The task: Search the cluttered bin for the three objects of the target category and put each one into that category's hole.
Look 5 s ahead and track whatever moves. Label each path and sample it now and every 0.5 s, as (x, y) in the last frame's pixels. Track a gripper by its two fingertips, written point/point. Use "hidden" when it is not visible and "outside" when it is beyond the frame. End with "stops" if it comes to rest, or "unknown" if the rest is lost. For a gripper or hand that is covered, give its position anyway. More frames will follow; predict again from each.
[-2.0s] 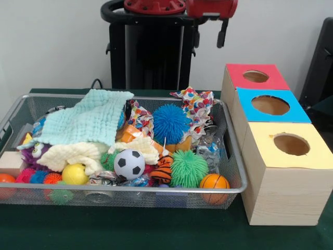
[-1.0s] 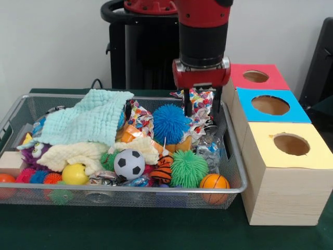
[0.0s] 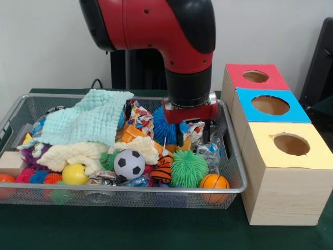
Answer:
small soccer ball: (129, 165) (129, 165) (129, 165) (130, 165) (129, 164) (128, 163) (128, 163) (128, 163) (128, 163) (118, 164) (120, 166)
gripper: (200, 142)/(182, 145) (187, 145)/(168, 148) (189, 156)/(171, 159) (193, 163)/(175, 168) (187, 157)/(169, 161) (182, 148)/(162, 152) (181, 156)/(160, 160) (182, 170)/(161, 174) (178, 166)/(157, 170) (156, 156)/(136, 160) (162, 160)/(142, 164)

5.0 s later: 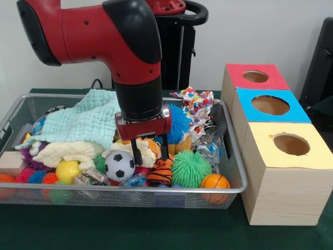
pale yellow cloth: (94, 154) (95, 154) (97, 154) (103, 154) (107, 154) (109, 154) (112, 151) (127, 143) (141, 142) (140, 150) (139, 154)
tiger-striped toy: (162, 170) (163, 170) (166, 171) (171, 171) (173, 173) (174, 173) (176, 162) (193, 155) (211, 166) stops
small soccer ball: (120, 166) (126, 166) (130, 166) (144, 165) (152, 165) (153, 165) (154, 165) (165, 168) (171, 170) stops
large green spiky ball: (191, 169) (192, 169) (193, 169) (197, 169) (199, 169) (199, 169) (198, 168) (195, 168) (193, 169) stops
gripper: (161, 160)/(142, 164) (163, 157)/(144, 162) (168, 159)/(149, 164) (176, 161)/(158, 166) (175, 163)/(175, 163) (175, 163)/(175, 163) (175, 151)/(175, 151) (183, 122)/(183, 122) (187, 101)/(187, 101) (195, 90)/(176, 93) (192, 93)/(174, 97)

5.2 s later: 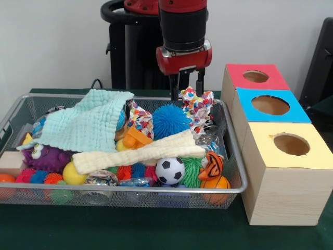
gripper: (195, 95)/(177, 100) (211, 103)/(193, 108) (224, 116)/(205, 121) (232, 132)/(212, 137) (238, 146)/(217, 152) (236, 155)/(216, 161) (232, 157)/(212, 163) (213, 158)/(192, 164) (210, 163)/(189, 169) (215, 161)/(194, 166) (217, 160)/(197, 165)

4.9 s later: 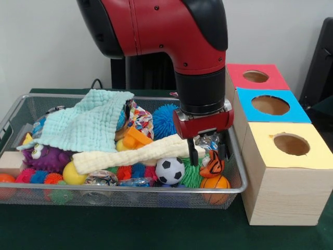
tiger-striped toy: (212, 165) (213, 164) (216, 163) (216, 163) (212, 164) (212, 160) (214, 155) (214, 154) (216, 151) stops
small orange basketball: (215, 189) (215, 189) (215, 189) (214, 189) (210, 189) (208, 188) (207, 185) (207, 184) (213, 189) stops
gripper: (217, 159)/(197, 165) (220, 162)/(200, 167) (224, 162)/(204, 167) (224, 164)/(205, 170) (222, 174)/(203, 179) (212, 175)/(200, 178) (205, 172)/(204, 172) (202, 168)/(202, 168) (202, 161)/(202, 161) (201, 154)/(201, 154) (197, 144)/(197, 144)

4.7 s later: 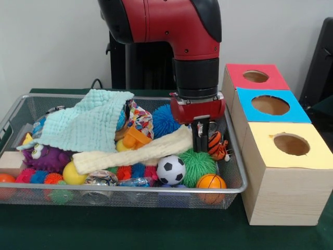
tiger-striped toy: (217, 147) (218, 153) (218, 155) stops
gripper: (200, 150)/(200, 150) (195, 140)/(195, 140) (194, 132)/(189, 133) (201, 131)/(183, 134) (203, 131)/(186, 135) (219, 132)/(202, 136) (226, 138)/(210, 143) (226, 139)/(210, 143) (226, 138)/(210, 143) (228, 132)/(210, 131) (213, 126)/(199, 118)

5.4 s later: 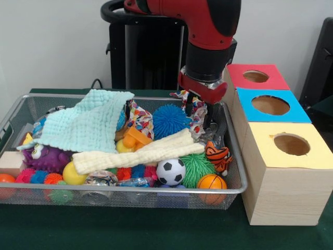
crumpled colourful wrapper: (194, 112) (196, 111) (199, 112) stops
gripper: (201, 123)/(188, 115) (201, 114)/(188, 105) (208, 120)/(195, 110) (206, 133)/(193, 123) (206, 140)/(192, 129) (208, 132)/(194, 122) (212, 131)/(197, 120) (215, 137)/(200, 126) stops

